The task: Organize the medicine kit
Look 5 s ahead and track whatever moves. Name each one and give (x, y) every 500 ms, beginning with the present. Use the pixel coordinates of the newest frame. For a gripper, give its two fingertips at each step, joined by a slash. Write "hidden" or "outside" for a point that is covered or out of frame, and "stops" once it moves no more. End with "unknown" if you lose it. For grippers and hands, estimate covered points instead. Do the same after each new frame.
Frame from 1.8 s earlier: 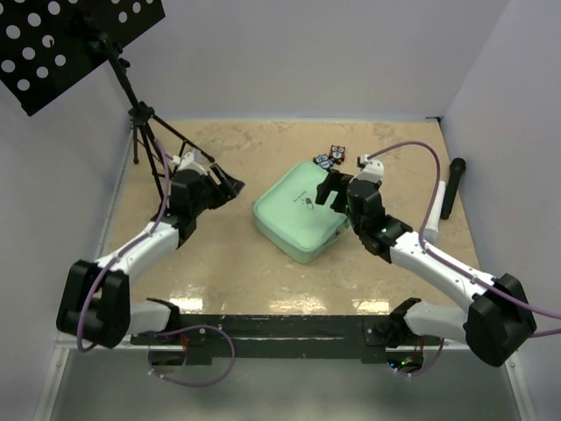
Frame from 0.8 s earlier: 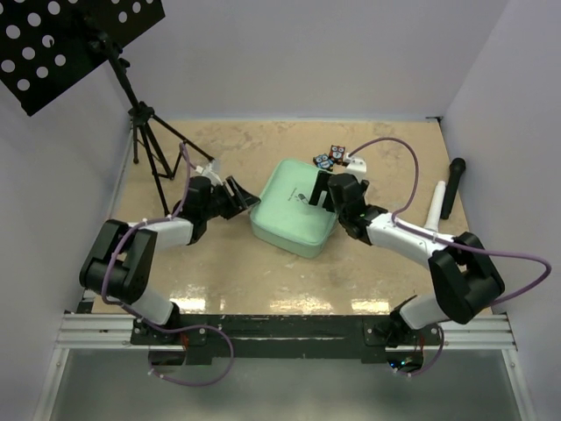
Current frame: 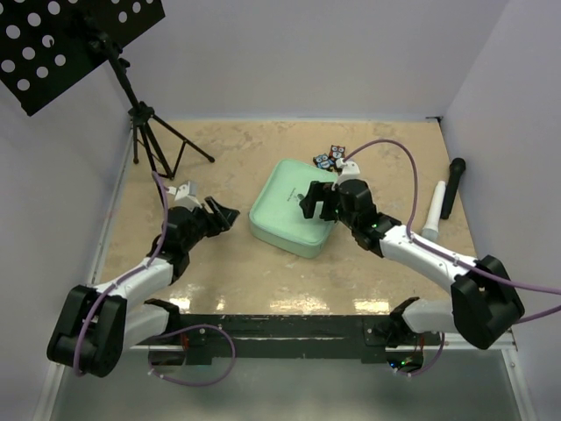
robot's left gripper: (223, 215)/(237, 211) (231, 201)/(244, 194) (251, 216)/(261, 211) (256, 234)/(265, 231) (245, 232)/(257, 230) (249, 236)/(255, 238) (254, 240)/(261, 242) (254, 240)/(261, 242) (255, 250)/(260, 250) (254, 235)/(260, 238) (258, 234)/(264, 237)
robot's right gripper: (301, 202)/(328, 200) (315, 207)/(342, 211) (305, 202)/(332, 202) (297, 189)/(324, 185) (296, 171)/(324, 167) (290, 201)/(314, 194) (286, 203)/(309, 195) stops

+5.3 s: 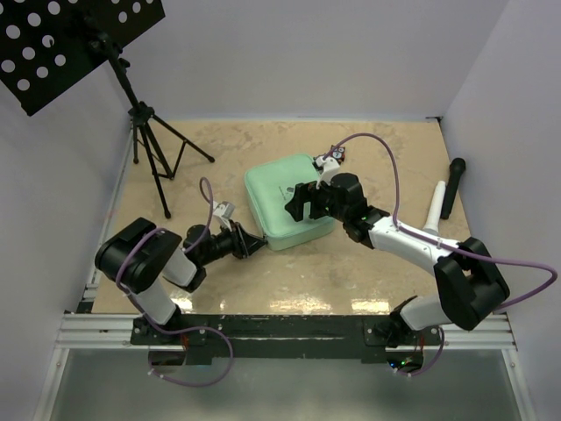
robot's left gripper: (264, 239)/(267, 240) (262, 237)/(268, 240) (266, 234)/(271, 237) (269, 233)/(272, 235) (272, 235)/(272, 236) (272, 236)/(272, 236) (271, 234)/(273, 235) (271, 232)/(275, 235) stops

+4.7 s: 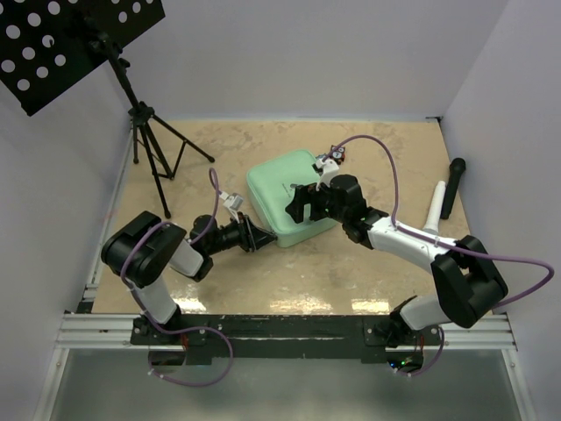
robot's left gripper: (273, 234)/(277, 236) (277, 234)/(279, 235) (279, 235)/(279, 235) (277, 234)/(282, 237) (283, 235)/(285, 237) (285, 236)/(285, 236) (284, 237)/(284, 237) (277, 240)/(277, 240) (275, 241)/(275, 241) stops
robot's right gripper: (286, 209)/(309, 201) (286, 209)/(309, 201) (286, 209)/(309, 201) (286, 209)/(309, 201) (286, 208)/(308, 201) (286, 208)/(308, 201) (286, 208)/(309, 201) (299, 209)/(324, 209) (306, 227)/(325, 231) (302, 226)/(316, 232) (302, 231)/(305, 233)

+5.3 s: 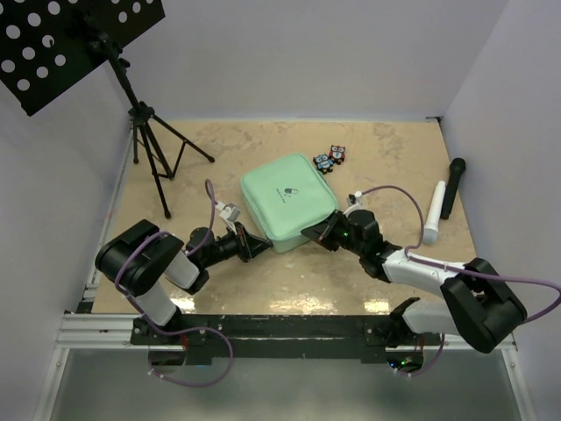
mint green medicine case: (289, 203) (286, 204) (281, 207) (274, 211) (273, 214) (275, 213) (276, 212) (281, 211) (289, 209) (292, 208) (295, 211)
robot's left gripper: (272, 244)/(272, 244) (275, 246)/(275, 246) (278, 254)/(278, 254) (281, 260)/(281, 260) (277, 261)/(277, 261) (272, 254)/(272, 254) (271, 253)/(271, 253) (266, 248)/(266, 248) (263, 240)/(263, 240) stops
robot's right gripper: (302, 232)/(303, 232) (303, 231)/(303, 231) (304, 230)/(304, 230) (305, 229)/(309, 232) (311, 184)/(328, 188) (299, 174)/(323, 174) (295, 185)/(309, 183) (307, 192)/(314, 191) (321, 199)/(324, 199) (323, 198)/(324, 198) (329, 202)/(329, 202)

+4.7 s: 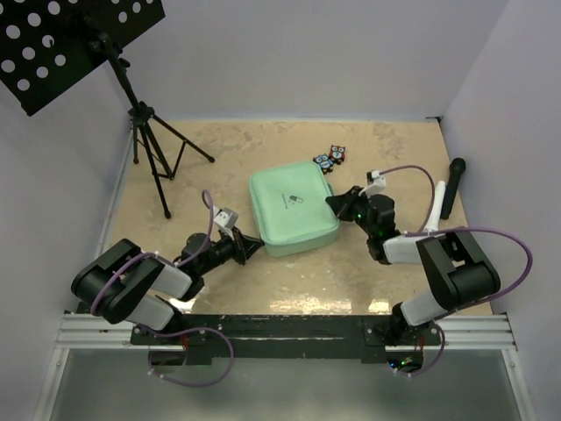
mint green medicine case: (294, 209) (296, 213) (294, 217) (294, 213) (298, 215) (301, 219) stops
robot's left gripper: (264, 241)/(264, 241) (265, 249)/(265, 249) (265, 253)/(265, 253) (266, 254)/(266, 254) (265, 252)/(265, 252) (265, 250)/(265, 250) stops
robot's right gripper: (326, 200)/(326, 200) (327, 205)/(328, 205) (326, 207)/(327, 207) (320, 207)/(334, 207) (313, 199)/(332, 199) (321, 200)/(343, 200) (269, 209)/(291, 202) (248, 213)/(271, 205) (262, 207)/(266, 205) (262, 206)/(262, 206) (252, 202)/(271, 194)

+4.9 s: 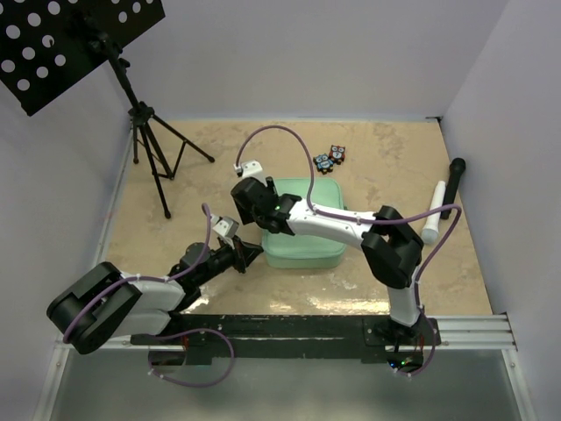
robot's left gripper: (263, 247)/(263, 247) (263, 246)/(263, 246) (263, 245)/(263, 245) (263, 245)/(263, 245) (262, 243)/(262, 243) (263, 248)/(263, 248) (274, 261)/(274, 261) (291, 258)/(291, 258) (285, 262)/(285, 262) (279, 257)/(279, 257) (266, 238)/(266, 238)
robot's right gripper: (250, 208)/(269, 201) (267, 185)/(283, 181) (267, 186)/(274, 183) (267, 186)/(274, 184) (267, 184)/(273, 182) (267, 182)/(273, 181) (267, 182)/(272, 181) (267, 181)/(271, 181) (268, 183)/(282, 181) (309, 180)/(329, 181) (345, 200)/(362, 205)

